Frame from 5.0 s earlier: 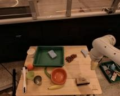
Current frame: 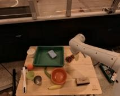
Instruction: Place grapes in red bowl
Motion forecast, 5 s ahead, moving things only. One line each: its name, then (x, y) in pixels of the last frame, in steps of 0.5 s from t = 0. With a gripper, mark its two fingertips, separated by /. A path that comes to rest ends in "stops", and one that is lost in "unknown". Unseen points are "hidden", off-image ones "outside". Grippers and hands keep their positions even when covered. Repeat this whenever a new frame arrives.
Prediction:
robot's right gripper: (77, 60)/(71, 50) (76, 60)/(70, 50) (75, 60)/(69, 51) (75, 61)/(68, 51) (74, 62)/(68, 53) (73, 63)/(67, 54) (72, 63)/(66, 55) (71, 62)/(66, 56) (69, 61)/(66, 57) (69, 58)/(68, 57) (70, 57)/(69, 56)

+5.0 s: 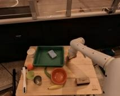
bunch of dark red grapes: (71, 58) (70, 58) (70, 58) (69, 57) (68, 57) (68, 57) (67, 56) (67, 56) (66, 56) (65, 56) (65, 55)
robot's right gripper: (70, 57)/(69, 56) (70, 56)/(70, 55) (71, 54)/(70, 53) (72, 53)/(71, 52) (72, 52)/(71, 51) (72, 51)/(71, 50) (71, 51)/(70, 51) (71, 52)/(70, 51) (69, 52)/(68, 51) (68, 52)/(67, 51) (65, 52)/(64, 52)

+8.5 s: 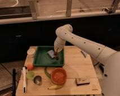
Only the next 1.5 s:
bunch of dark red grapes: (56, 56) (56, 57) (56, 58) (56, 59)
robot's right gripper: (57, 52)/(56, 52) (56, 53)/(55, 53) (57, 55)/(56, 55) (58, 58)/(57, 58)

